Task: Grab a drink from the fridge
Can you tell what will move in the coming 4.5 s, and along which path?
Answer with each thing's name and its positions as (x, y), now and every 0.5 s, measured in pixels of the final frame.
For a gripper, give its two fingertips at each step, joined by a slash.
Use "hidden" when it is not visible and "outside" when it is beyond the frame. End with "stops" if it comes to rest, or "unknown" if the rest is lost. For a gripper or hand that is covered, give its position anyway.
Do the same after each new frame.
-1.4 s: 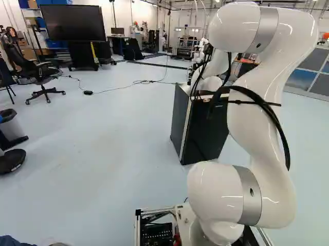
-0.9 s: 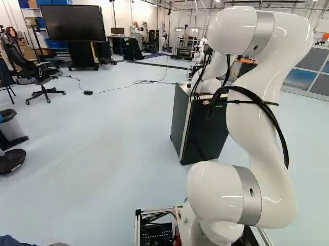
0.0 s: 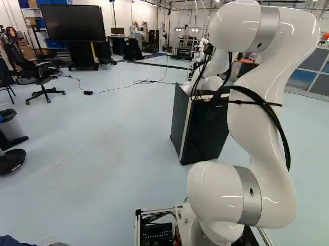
robot gripper: (193, 83)/(204, 83) (194, 80)/(204, 80) (193, 79)/(204, 79) (190, 81)/(201, 81) (186, 84)/(197, 84) (182, 90)/(194, 90) (179, 100)/(192, 100) (177, 105)/(189, 106) (176, 109)/(189, 111) (176, 110)/(189, 112)

